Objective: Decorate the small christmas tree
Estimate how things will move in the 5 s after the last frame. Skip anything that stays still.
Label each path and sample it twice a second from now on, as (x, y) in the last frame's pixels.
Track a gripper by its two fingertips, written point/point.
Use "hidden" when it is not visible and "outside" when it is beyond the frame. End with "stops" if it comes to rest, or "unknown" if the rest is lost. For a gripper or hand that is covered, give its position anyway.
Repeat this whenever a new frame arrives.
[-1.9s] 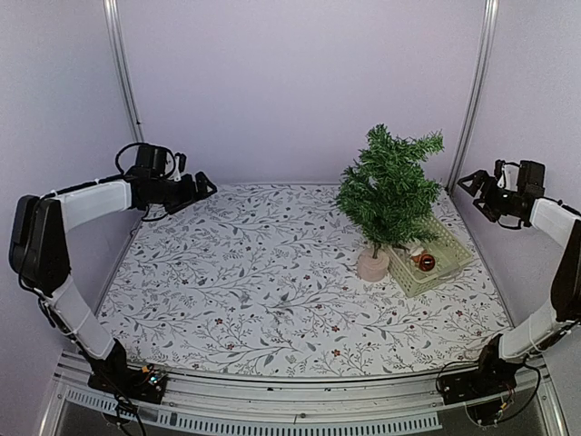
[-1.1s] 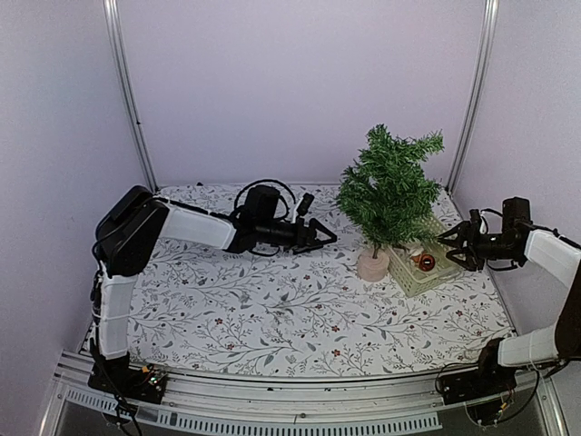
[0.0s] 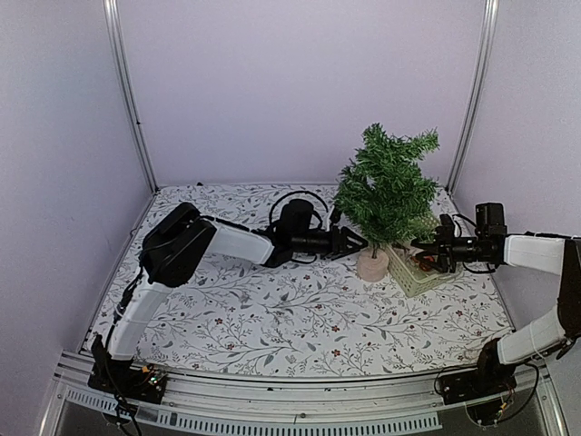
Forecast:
small green christmas tree: (384, 196) (382, 196) (381, 196) (366, 194) (329, 187) (291, 188) (269, 191) (262, 190) stops
robot's left gripper: (359, 248)/(367, 245) (361, 234)/(366, 232) (361, 217)/(364, 215) (347, 214)/(347, 214) (298, 206)/(298, 206) (264, 209)/(265, 209) (252, 212)/(252, 212) (244, 207)/(249, 204) (216, 201)/(230, 193) (186, 196)/(204, 187) (182, 201)/(200, 193)
robot's right gripper: (413, 243)/(416, 256) (411, 245)/(414, 258) (410, 246)/(415, 258) (409, 242)/(413, 254) (390, 238)/(395, 249) (367, 233)/(372, 243) (355, 233)/(361, 242) (355, 227)/(363, 236) (388, 218)/(397, 228) (416, 221)/(429, 227) (411, 216)/(426, 221)

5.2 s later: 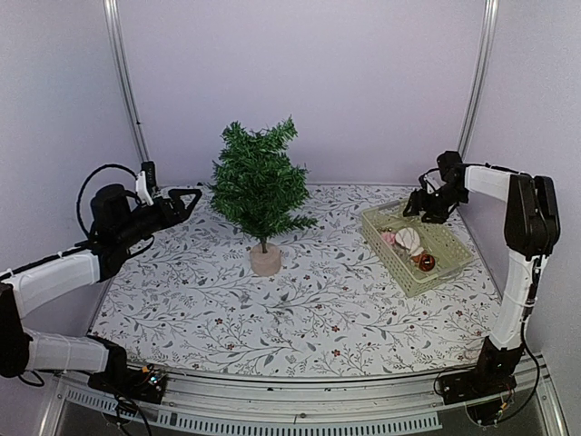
wire string lights with battery box: (415, 240) (417, 237) (416, 225) (415, 212) (423, 182) (398, 171) (352, 206) (339, 268) (311, 281) stops
robot's left gripper: (181, 200)/(200, 193) (179, 201)/(198, 193) (176, 201)/(196, 193) (175, 197)/(195, 190) (172, 180)/(193, 175) (168, 161)/(188, 159) (160, 141)/(181, 144) (172, 167)/(194, 173) (170, 173)/(193, 179) (175, 174)/(198, 179) (174, 172)/(198, 177)
robot's right gripper: (405, 214)/(423, 219) (403, 220)/(416, 224) (413, 212)/(413, 212) (428, 162)/(428, 162) (439, 95)/(439, 95) (416, 48)/(416, 48) (341, 170)/(341, 170) (318, 255)/(318, 255) (315, 259)/(322, 250) (406, 197)/(421, 203) (430, 229)/(445, 237)

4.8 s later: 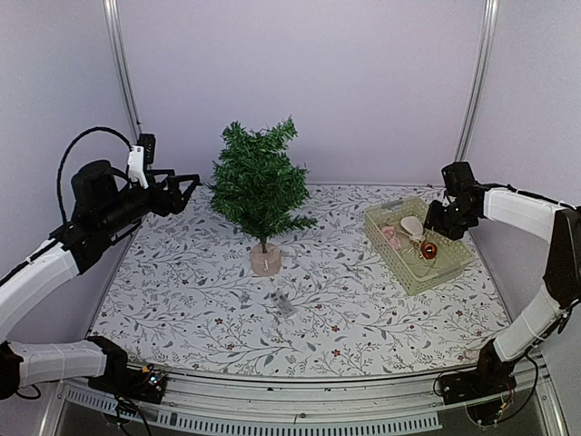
wire string lights with battery box: (310, 284) (310, 284) (310, 284) (347, 266) (382, 231) (398, 198) (400, 177) (399, 177) (400, 177) (400, 177) (386, 170)
robot's left gripper: (174, 173)/(198, 178) (174, 173)/(199, 178) (173, 169)/(198, 174) (169, 157)/(195, 163) (173, 135)/(198, 144) (192, 118)/(216, 136) (286, 151)/(306, 186) (383, 214)/(401, 243) (392, 230)/(411, 244) (397, 236)/(405, 241) (390, 215)/(390, 215)
robot's right gripper: (426, 224)/(441, 231) (428, 227)/(442, 236) (429, 228)/(429, 229) (442, 178)/(442, 178) (448, 98)/(448, 98) (458, 16)/(458, 16) outside stops

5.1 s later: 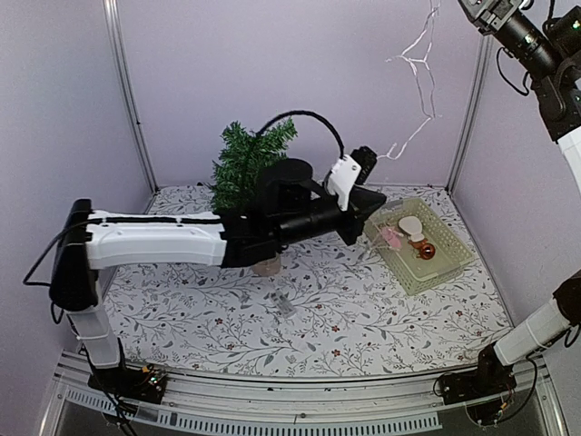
wire string lights with battery box: (384, 169) (354, 175) (346, 188) (355, 205) (354, 209) (352, 210) (350, 210) (341, 211) (342, 213) stops
robot's left gripper: (383, 200)/(383, 200) (285, 206)/(285, 206) (296, 266)/(304, 278) (299, 206)/(315, 228) (327, 197)/(339, 213) (348, 207)/(358, 226) (351, 208)/(361, 229) (329, 210)/(339, 227) (339, 213)/(350, 234) (340, 214)/(351, 233) (345, 224)/(348, 230)
robot's right gripper: outside (403, 36)/(403, 36) (378, 98)/(378, 98) (381, 131)/(381, 131) (378, 143)/(378, 143) (373, 143)/(373, 143) (371, 143)/(371, 143) (364, 136)/(364, 136) stops

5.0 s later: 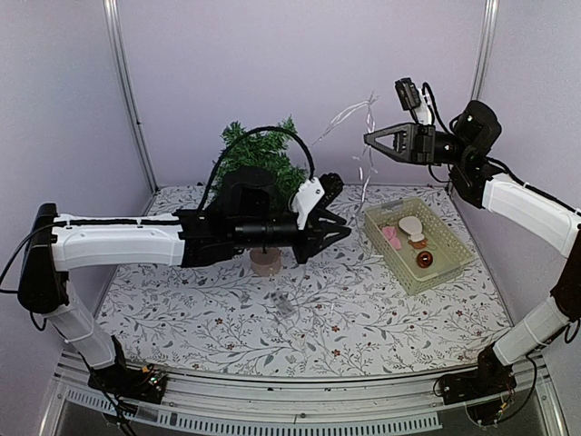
wire string lights with battery box: (342, 214) (342, 241) (334, 261) (325, 282) (323, 285) (320, 286) (321, 276) (324, 256) (325, 247) stops
robot's left gripper: (344, 223)/(348, 231) (342, 209)/(342, 209) (335, 213)/(336, 213) (327, 210)/(327, 210) (331, 214)/(331, 214) (331, 212)/(331, 212) (317, 194)/(321, 217) (303, 188)/(314, 212) (324, 176)/(335, 196) (328, 155)/(338, 171) (341, 148)/(345, 154)
robot's right gripper: (366, 140)/(366, 140) (379, 157)/(375, 159) (385, 182)/(387, 182) (381, 205)/(383, 195) (356, 212)/(353, 204) (347, 220)/(346, 216) (343, 204)/(343, 204) (349, 147)/(349, 147) (352, 136)/(352, 136) (352, 138)/(352, 138) (348, 147)/(348, 147)

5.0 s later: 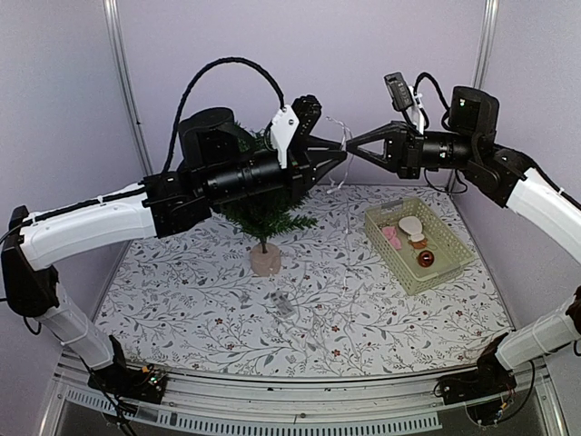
wire string lights with battery box: (325, 247) (325, 243) (324, 233) (324, 229) (316, 225) (297, 201) (290, 199) (289, 219) (289, 230) (289, 234) (289, 236)
robot's left gripper: (341, 148)/(345, 154) (341, 143)/(341, 143) (339, 122)/(339, 122) (340, 114)/(340, 114) (316, 96)/(316, 96) (248, 68)/(248, 68) (204, 79)/(204, 79) (200, 123)/(200, 123) (203, 150)/(203, 150) (236, 166)/(236, 166) (247, 189)/(247, 189)
robot's right gripper: (348, 147)/(348, 147) (346, 187)/(345, 175) (359, 236)/(361, 213) (341, 235)/(342, 221) (339, 190)/(339, 190) (314, 96)/(314, 96) (309, 97)/(309, 97) (298, 134)/(298, 134) (296, 139)/(296, 139) stops

